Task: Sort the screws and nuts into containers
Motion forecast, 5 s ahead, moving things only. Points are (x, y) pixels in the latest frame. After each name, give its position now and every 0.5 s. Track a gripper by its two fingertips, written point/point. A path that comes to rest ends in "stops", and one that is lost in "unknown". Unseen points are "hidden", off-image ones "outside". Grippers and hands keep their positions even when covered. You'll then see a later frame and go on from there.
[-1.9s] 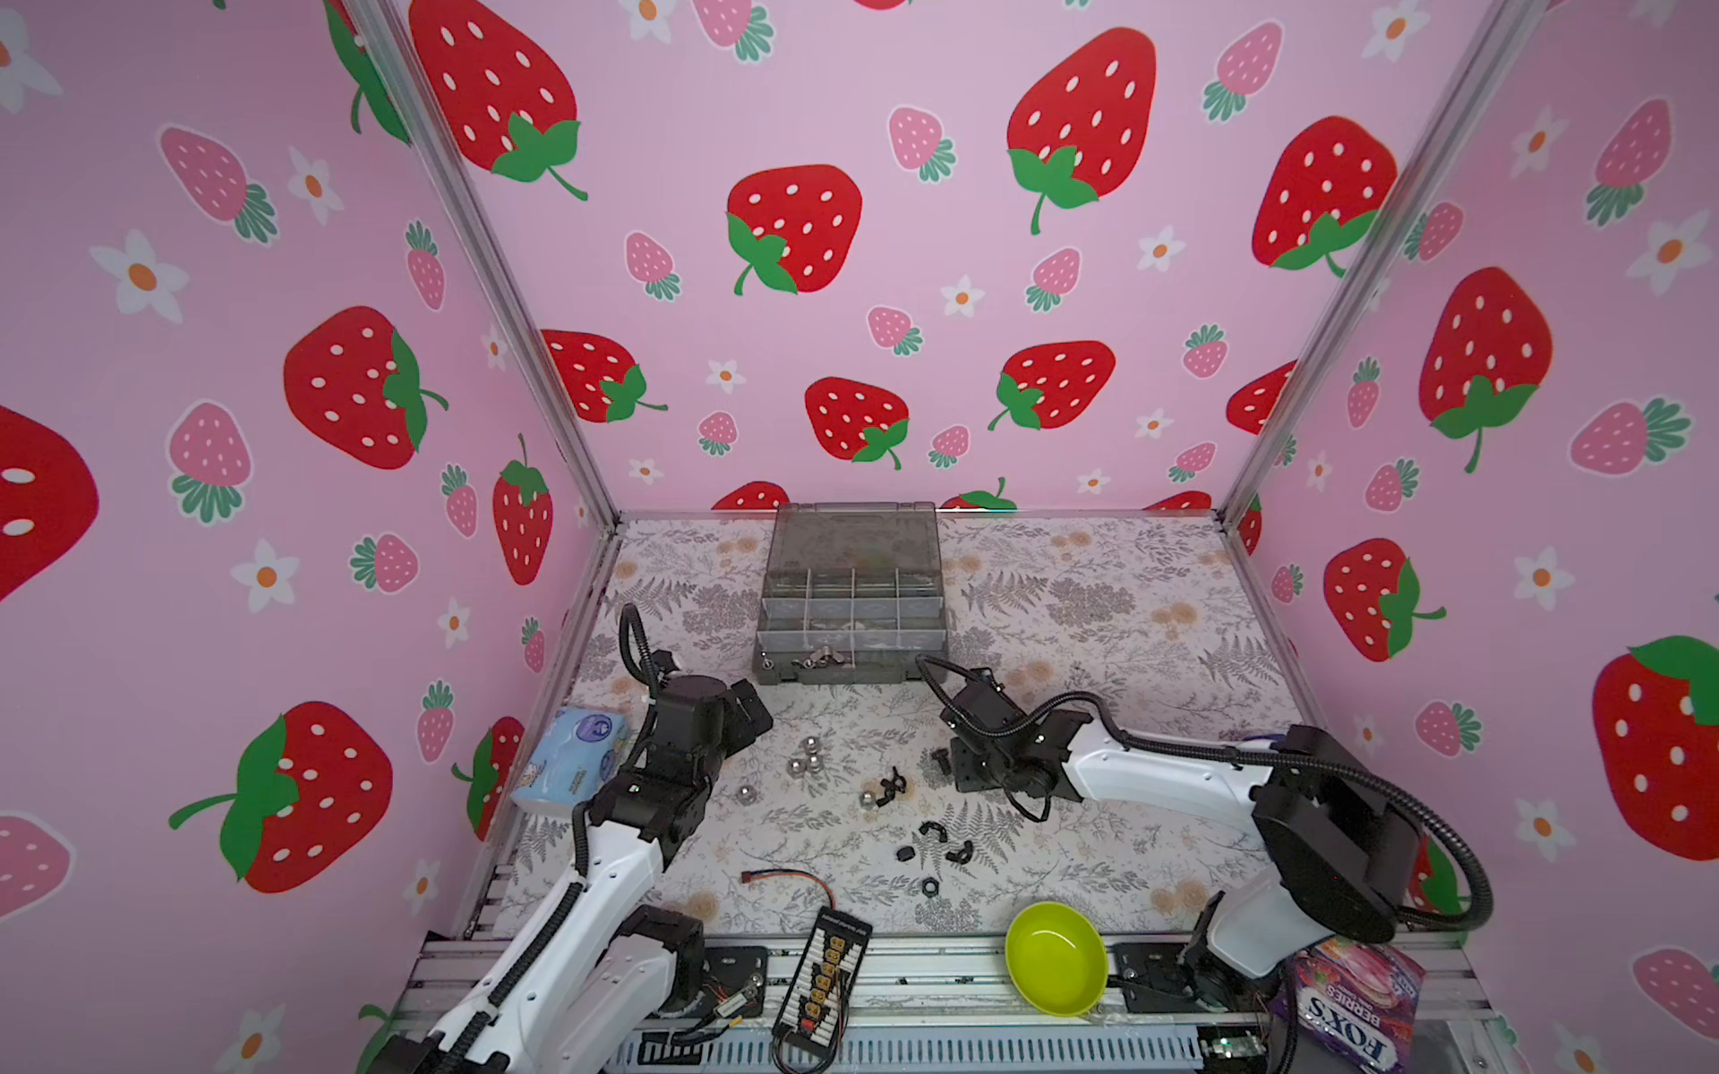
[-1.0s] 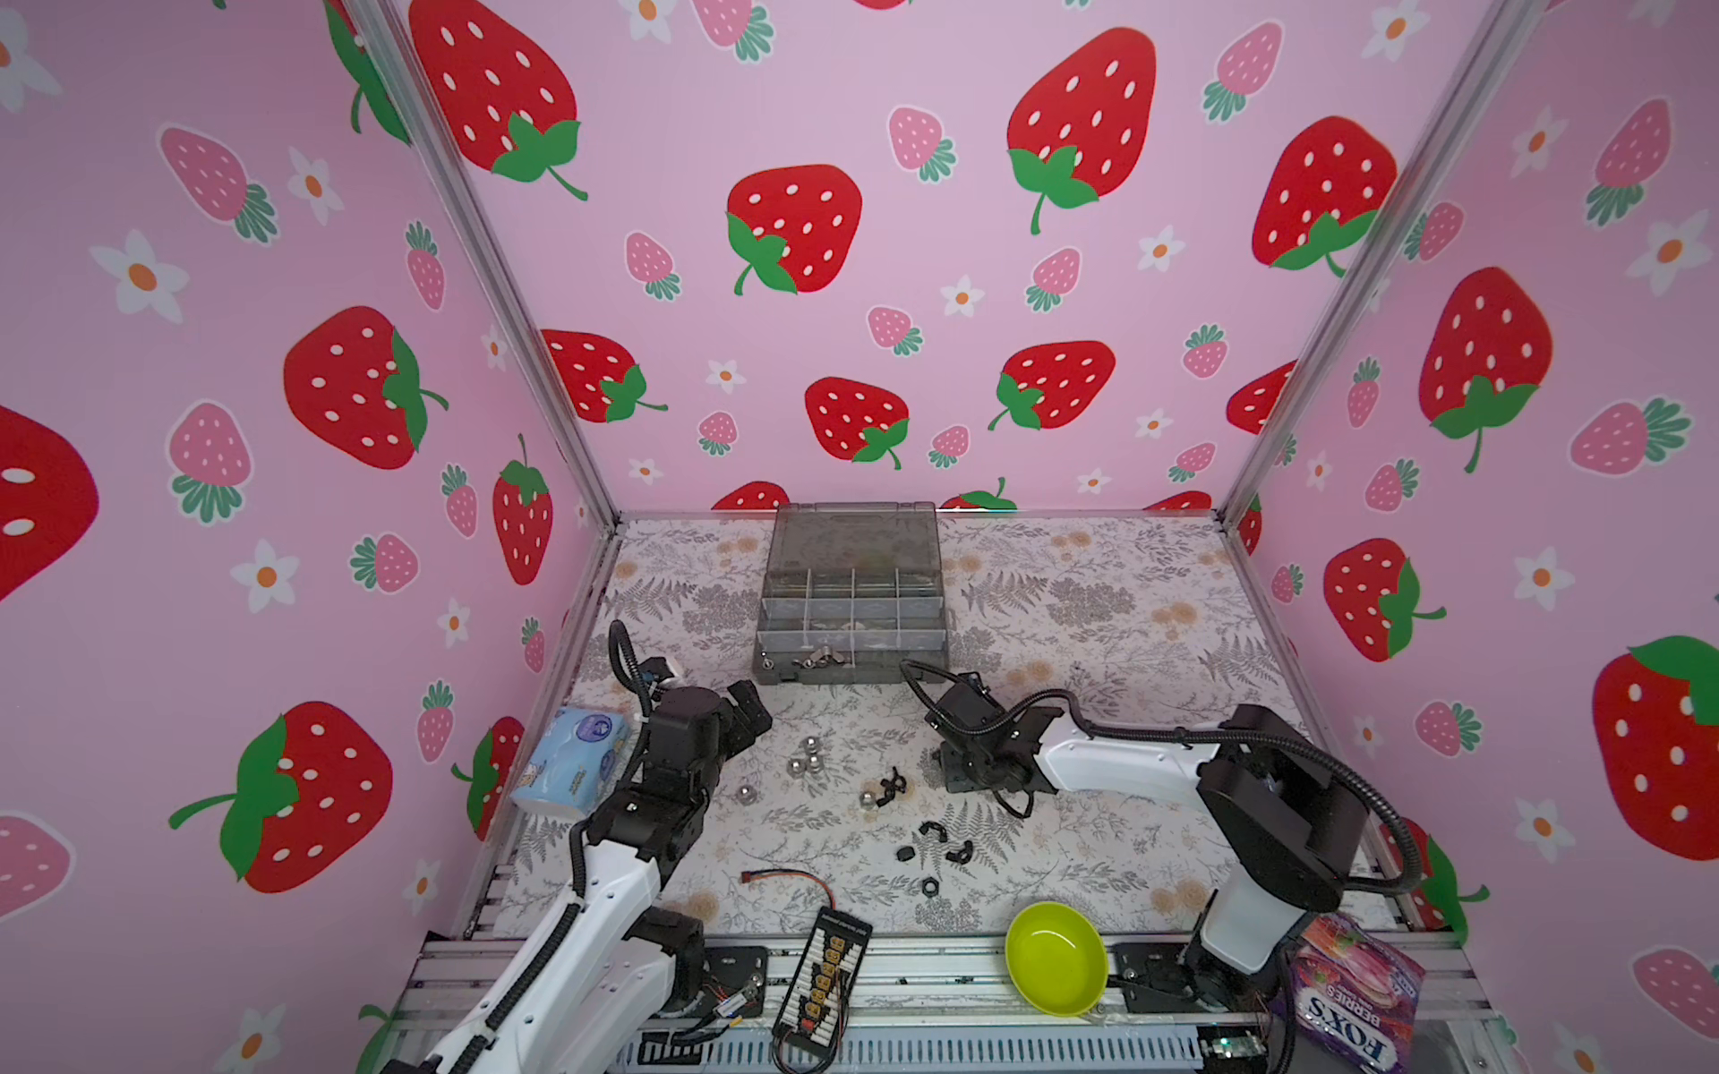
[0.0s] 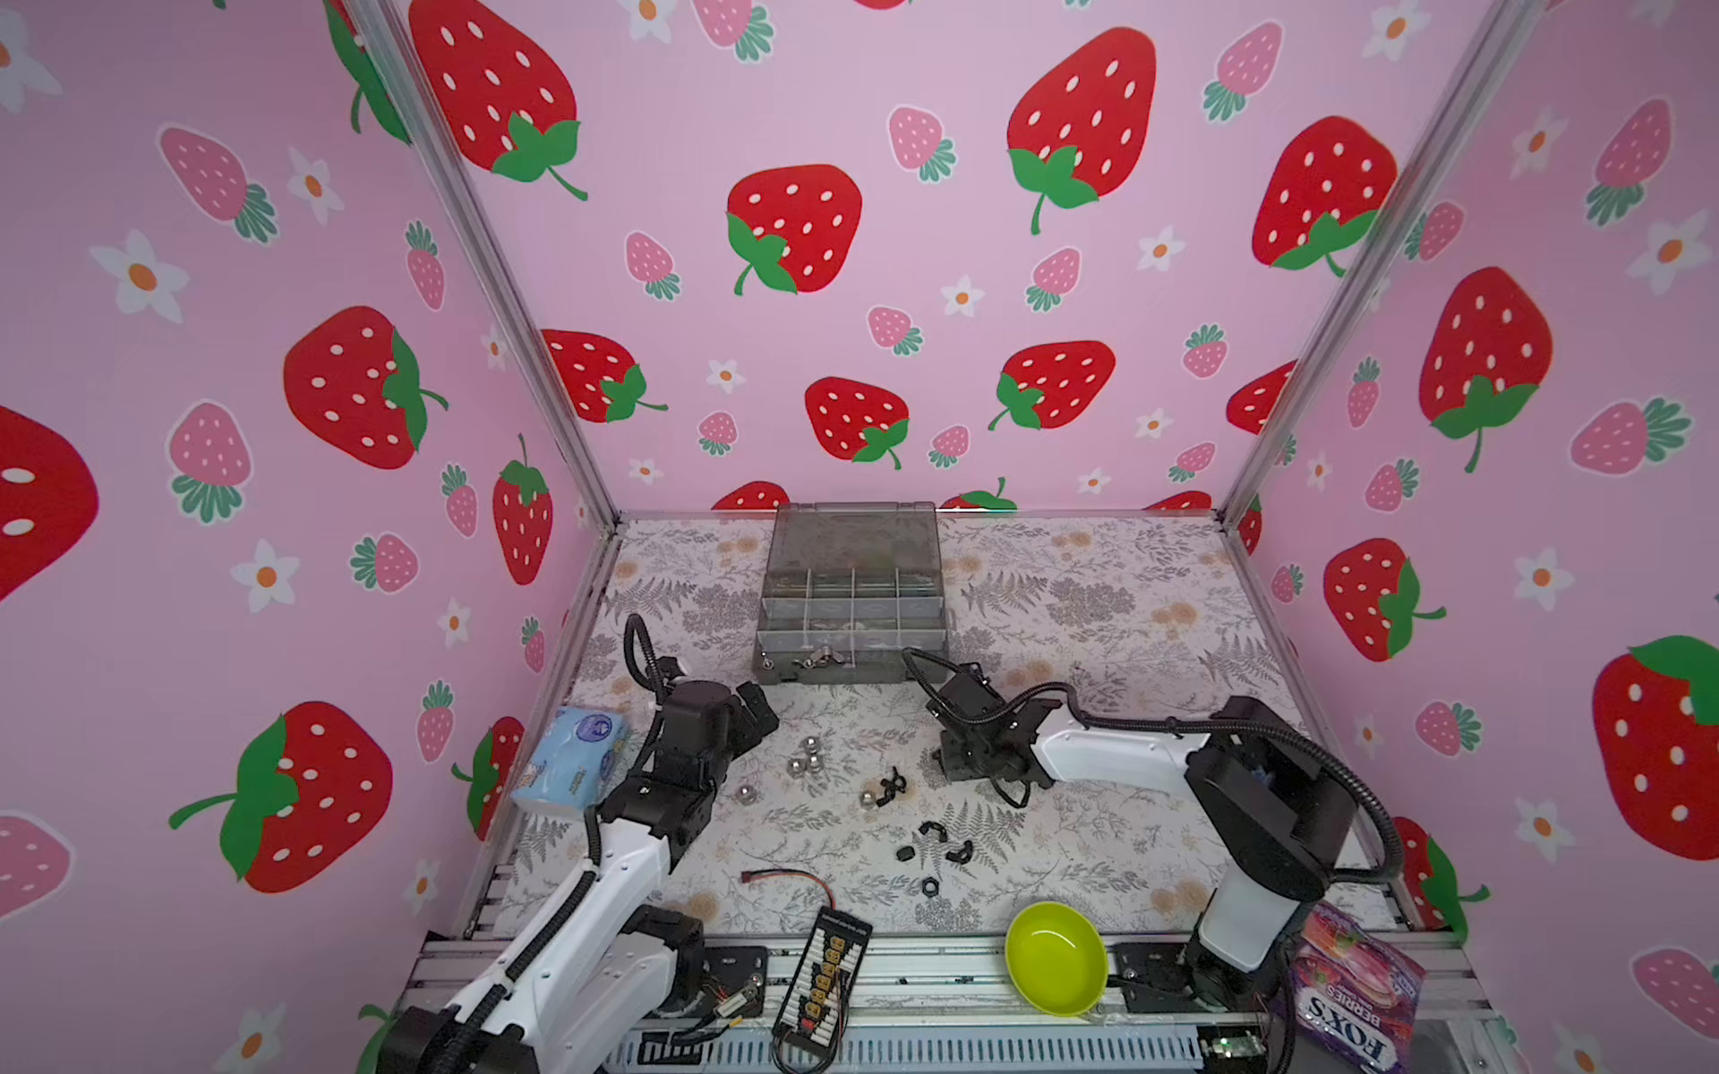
robot's right gripper: (955, 751)/(973, 749) (951, 753)/(971, 751) (958, 761)/(977, 759) (964, 761)/(972, 760) (943, 710)/(950, 709) (923, 639)/(930, 638) (931, 640)/(938, 639) (922, 646)/(940, 642) (936, 652)/(958, 649) (988, 721)/(1011, 723) (993, 735)/(1016, 739)

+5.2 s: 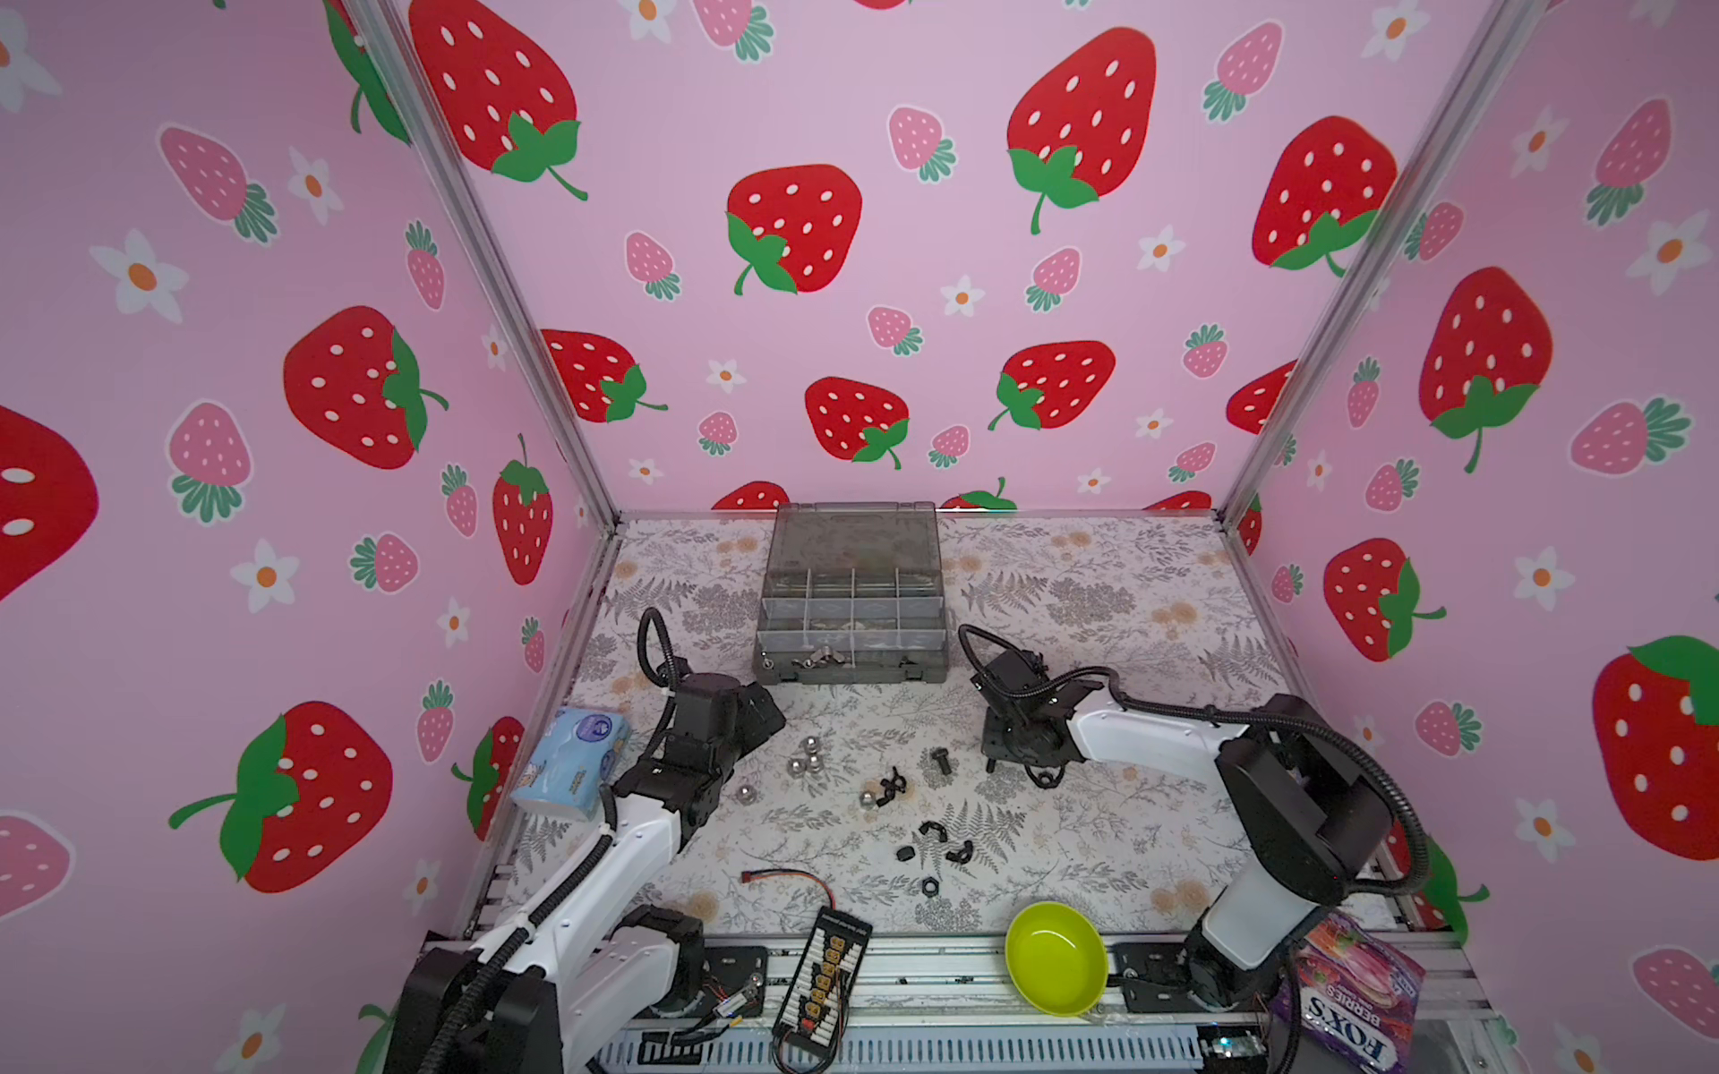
robot's right gripper: (993, 737)/(1017, 742) (993, 726)/(1016, 730) (1008, 723)/(1014, 724) (979, 688)/(986, 688) (922, 645)/(928, 644) (919, 644)/(925, 643) (921, 642)/(938, 639) (960, 685)/(983, 684) (985, 748)/(1009, 749) (980, 756)/(1001, 757) (983, 760)/(996, 760)

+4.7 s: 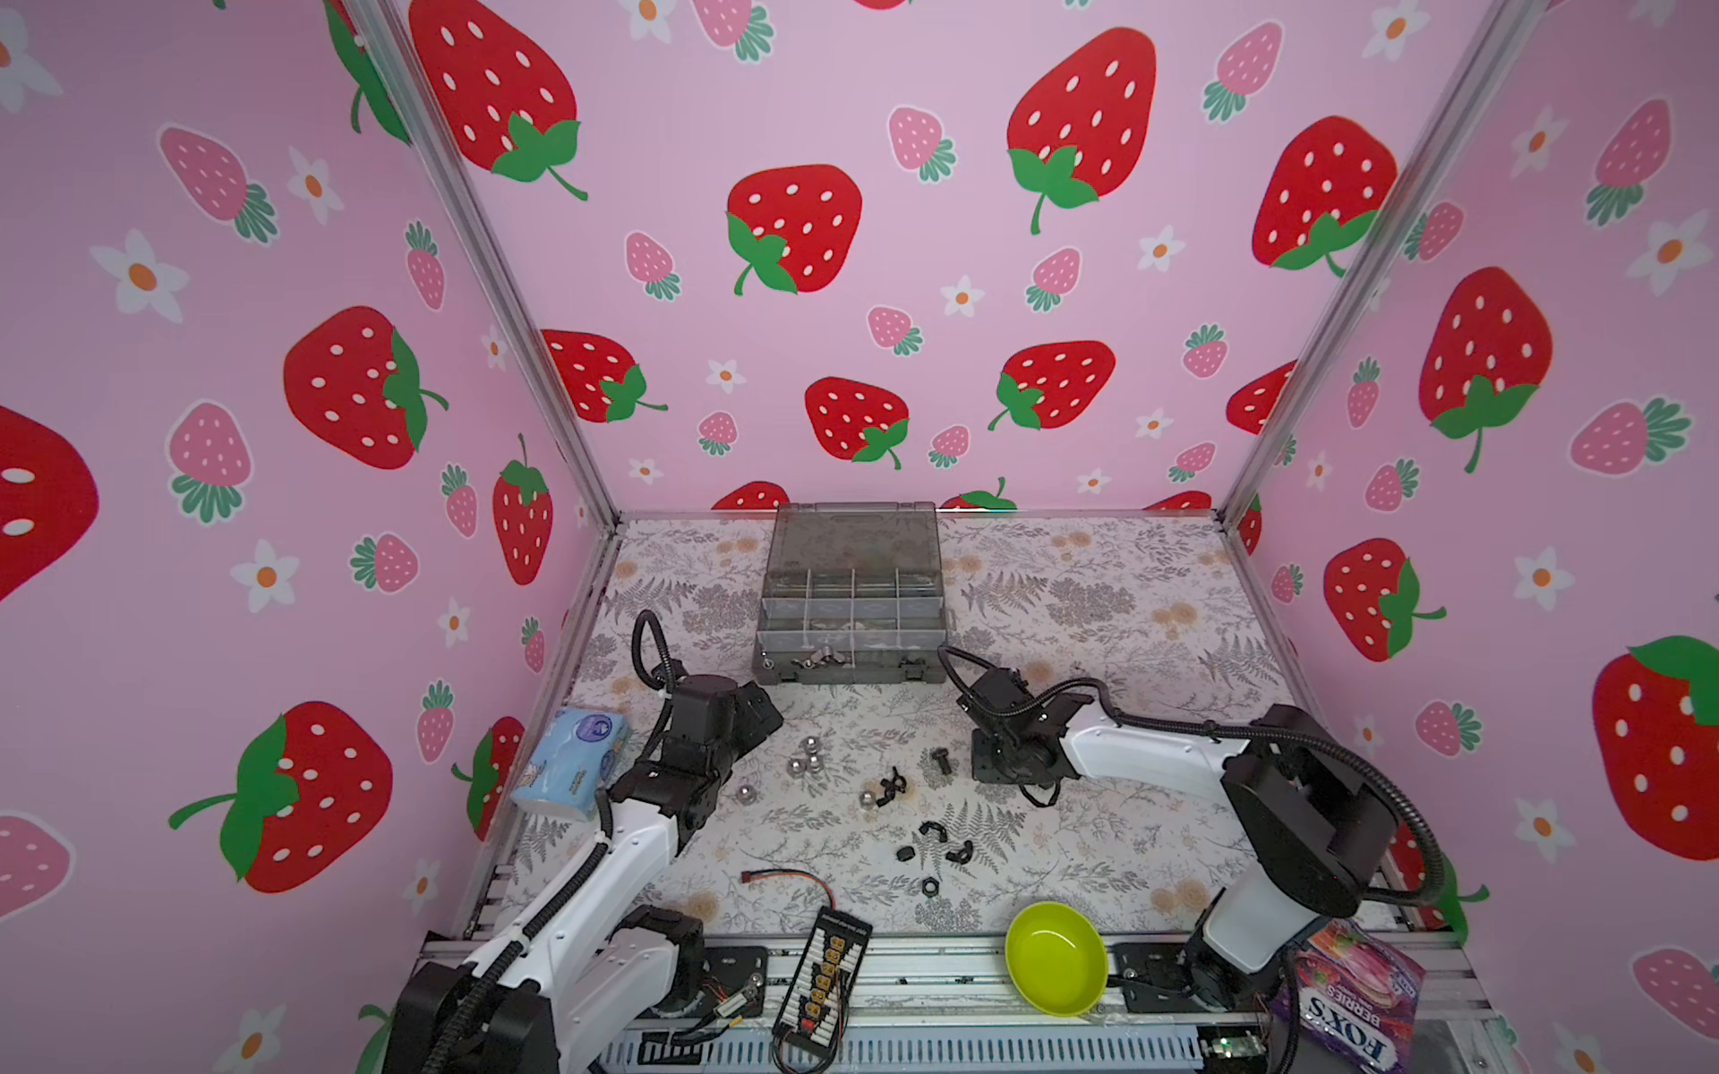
robot's right gripper: (982, 761)/(1002, 762) (982, 756)/(991, 756) (981, 752)/(987, 752) (946, 685)/(951, 684) (925, 644)/(931, 643) (926, 648)/(939, 645) (927, 646)/(944, 644) (941, 689)/(960, 685) (941, 744)/(959, 739) (935, 761)/(952, 756) (934, 763)/(946, 760)

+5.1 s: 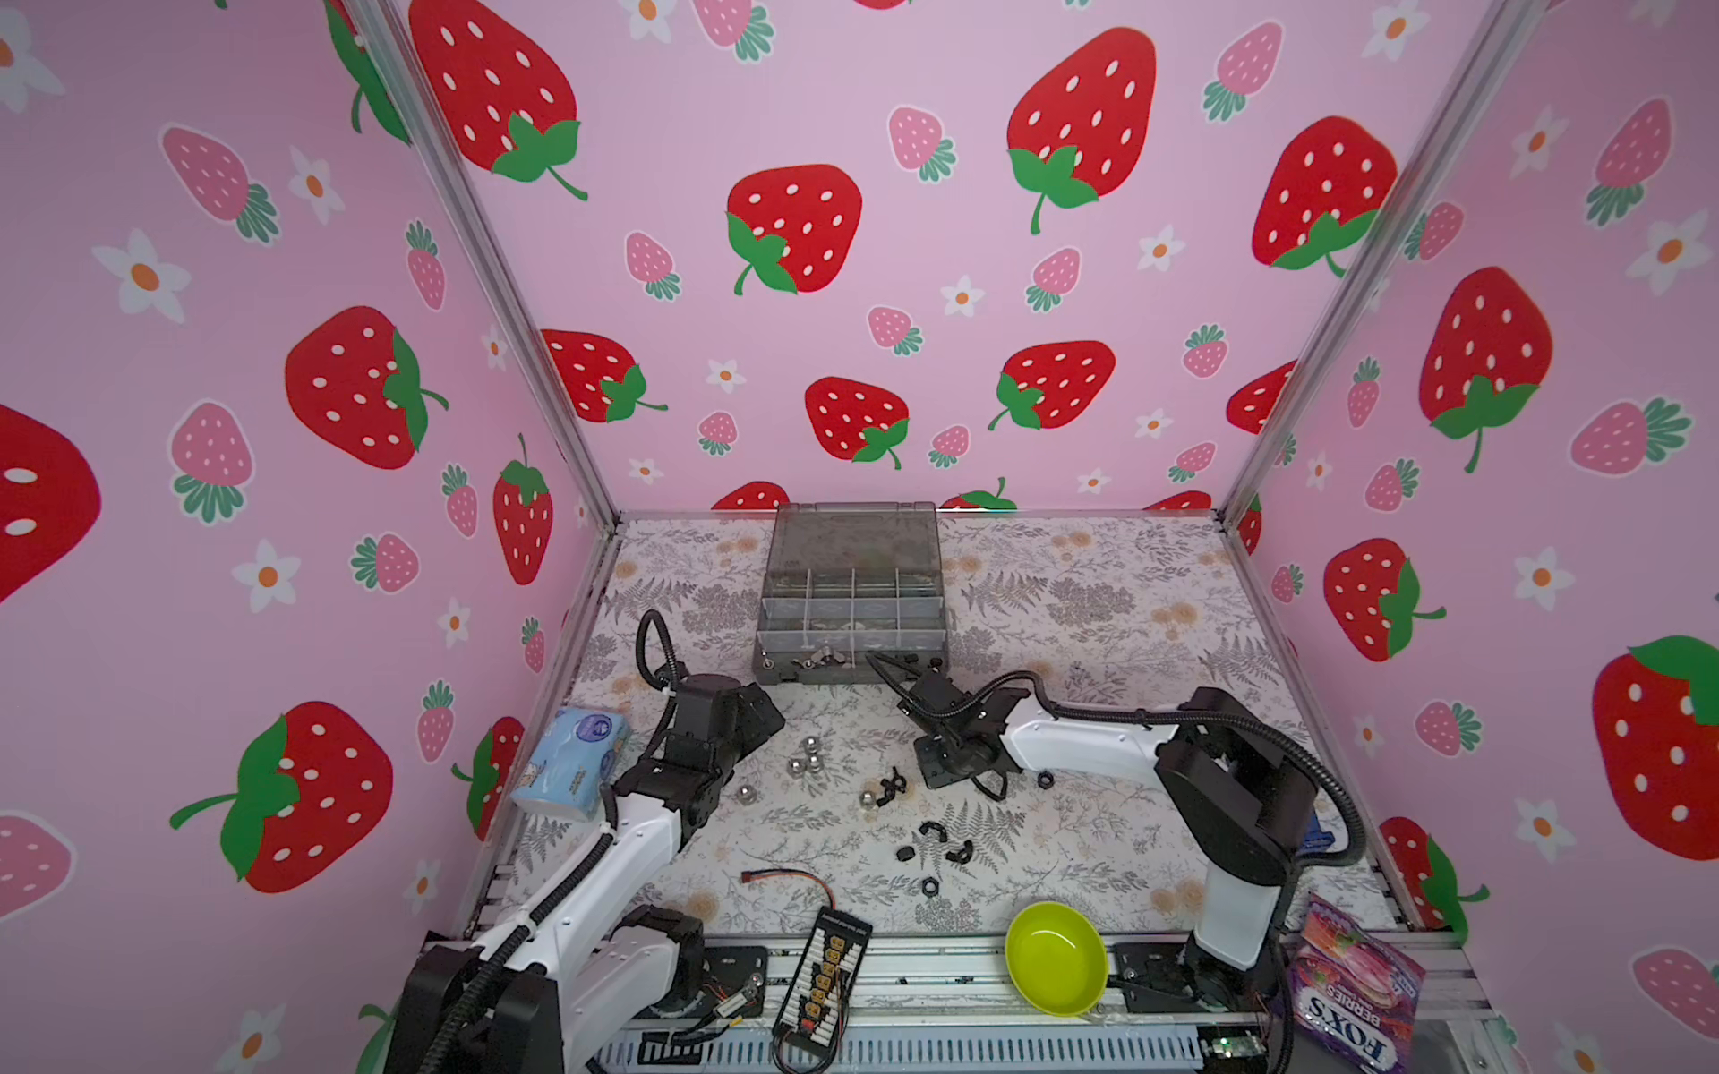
robot's left gripper: (711, 735)/(764, 697) (711, 735)/(764, 697) (710, 734)/(763, 696) (710, 735)/(763, 696) (710, 734)/(763, 696) (710, 736)/(763, 697) (700, 753)/(756, 713) (709, 796)/(765, 756) (723, 820)/(771, 794) (724, 810)/(761, 792) (739, 798)/(764, 784)
robot's right gripper: (935, 762)/(944, 759) (923, 750)/(930, 748) (884, 685)/(890, 683) (880, 645)/(887, 643) (875, 654)/(881, 652) (869, 654)/(884, 649) (877, 641)/(909, 630) (938, 640)/(1000, 633) (958, 634)/(1023, 632) stops

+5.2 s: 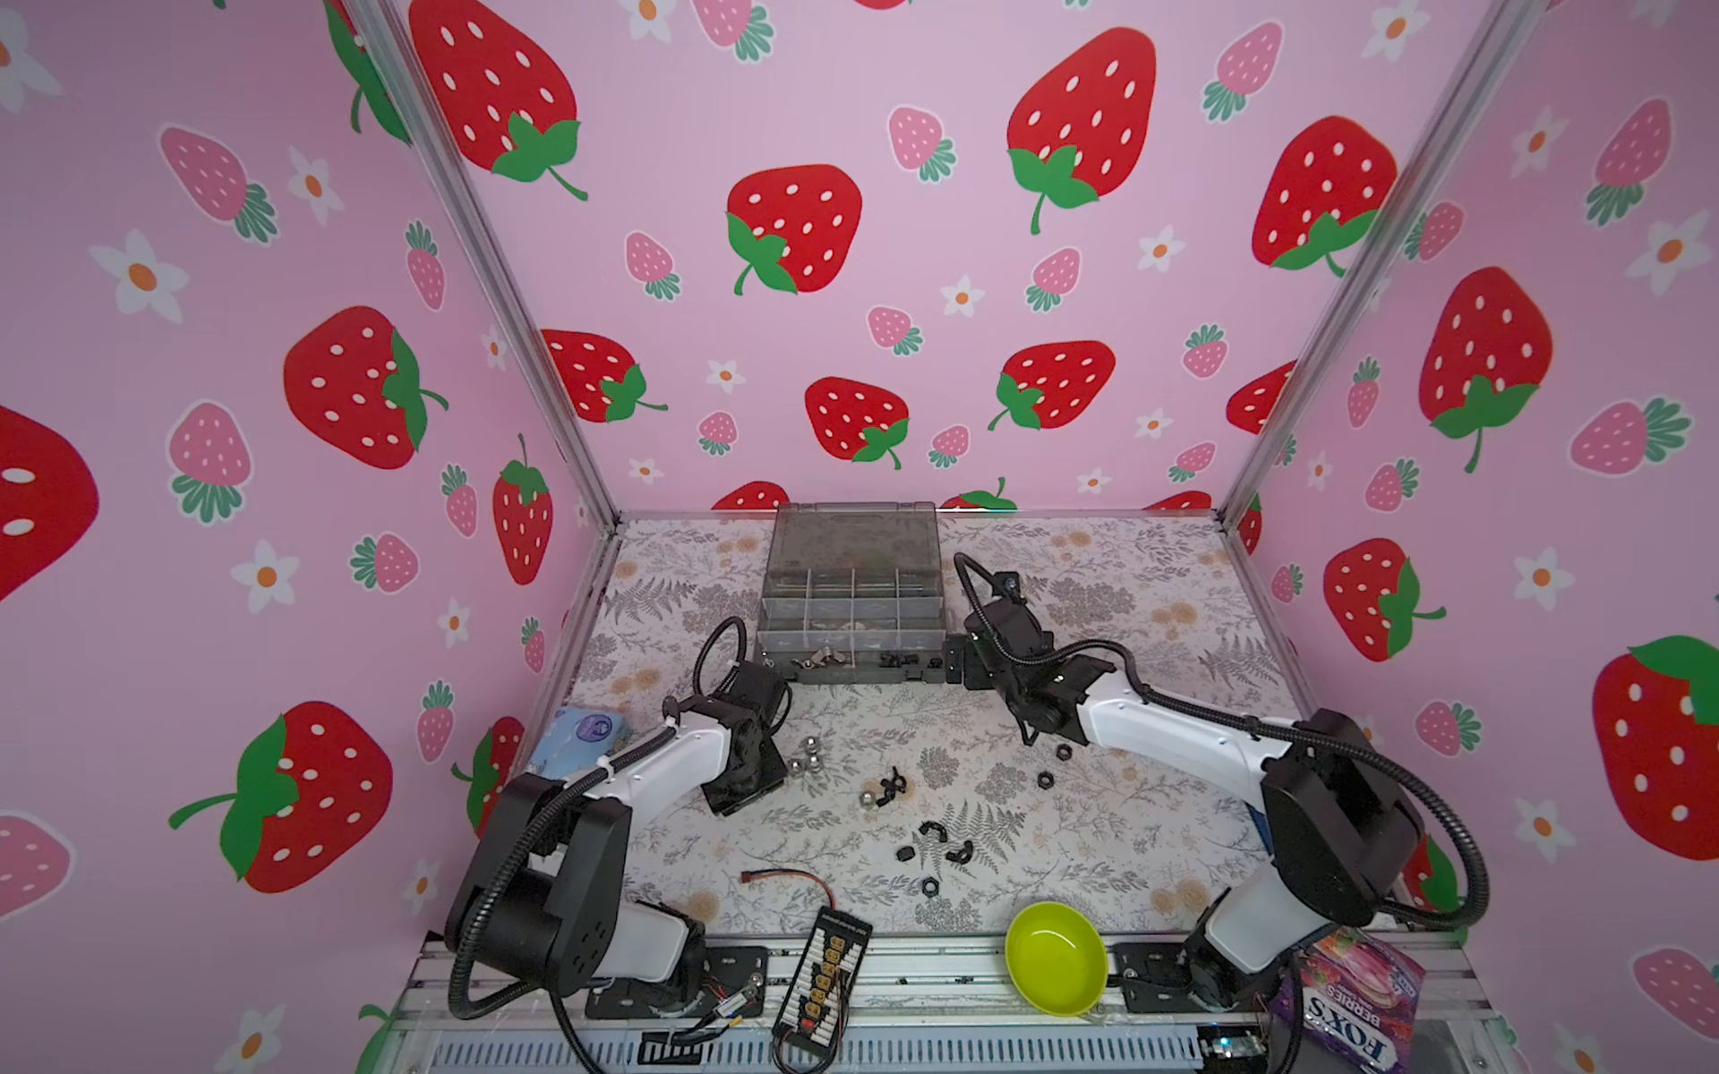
robot's left gripper: (739, 798)/(763, 784) (742, 798)/(757, 789) (738, 805)/(757, 794) (740, 802)/(755, 794) (738, 791)/(753, 783) (746, 716)/(761, 709) (806, 624)/(820, 619) (832, 614)/(846, 611) (828, 618)/(849, 614) (816, 602)/(844, 596) (794, 689)/(830, 682)

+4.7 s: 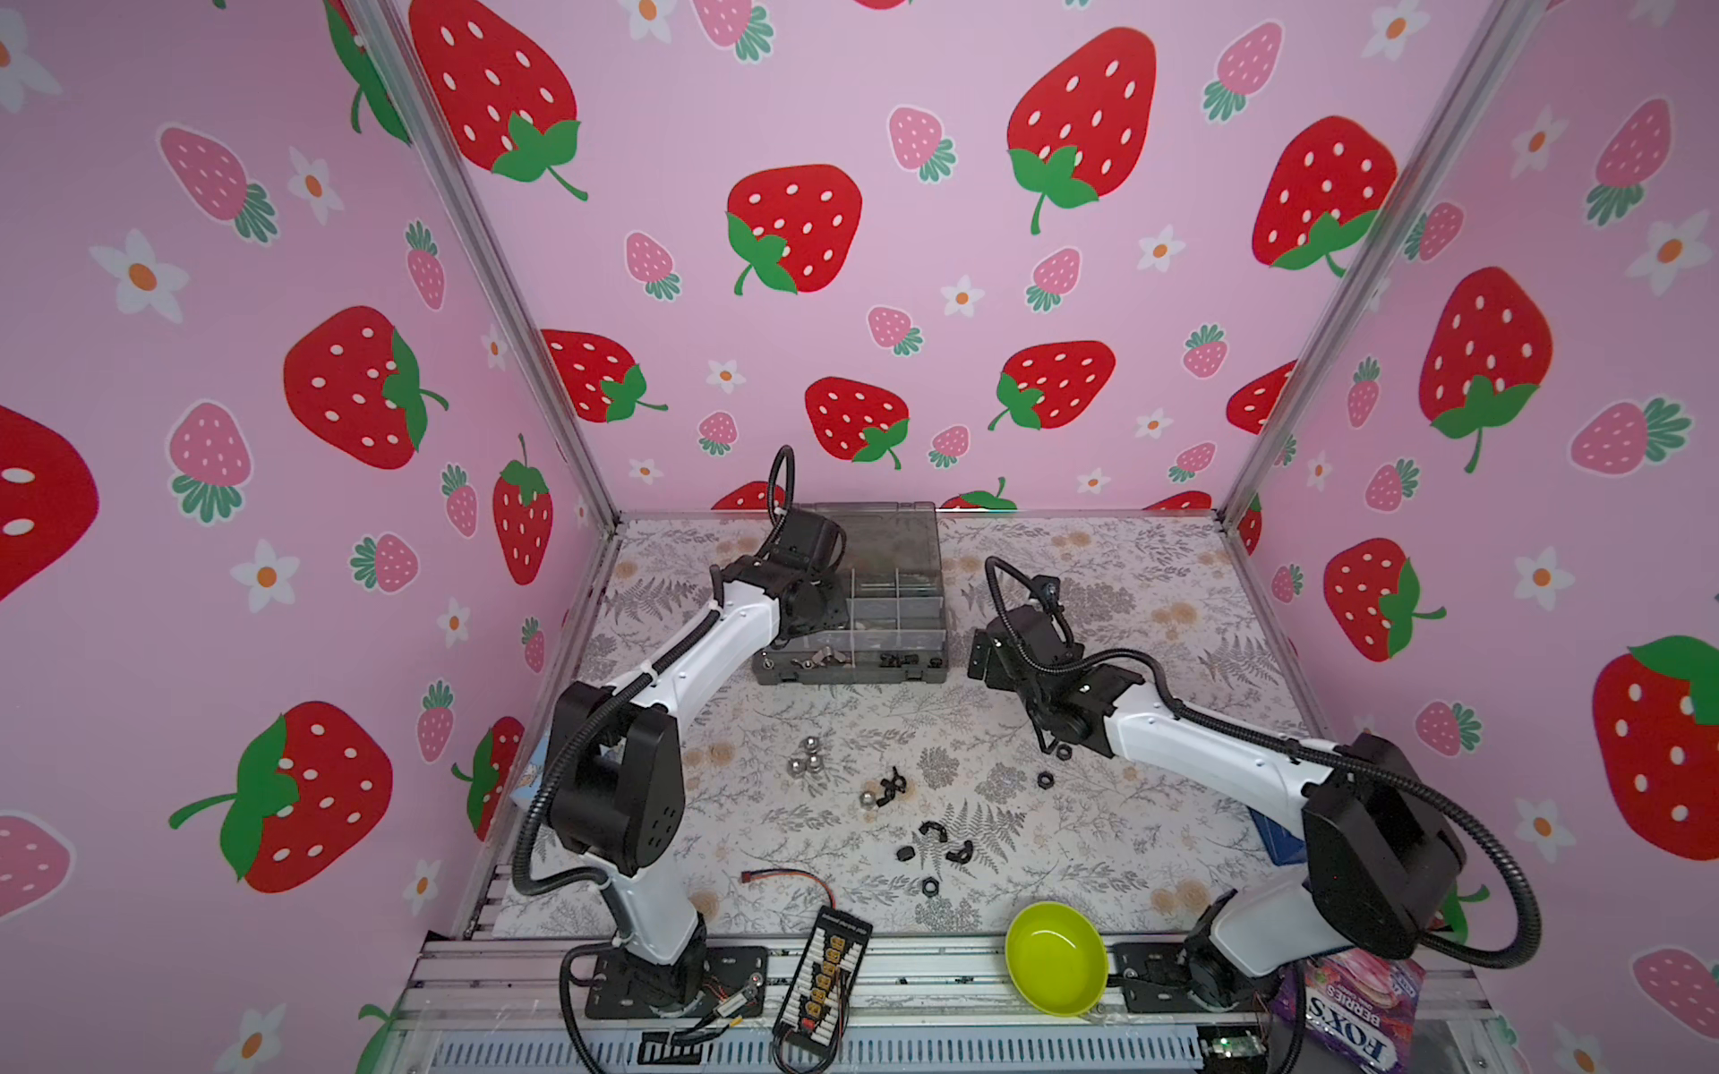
robot's left gripper: (806, 615)/(837, 608) (796, 722)/(831, 715) (799, 750)/(828, 744) (801, 746)/(824, 741) (806, 741)/(826, 736) (805, 741)/(825, 737) (804, 743)/(823, 739) (805, 743)/(820, 740) (803, 743)/(817, 740) (811, 693)/(825, 690) (826, 604)/(841, 602)

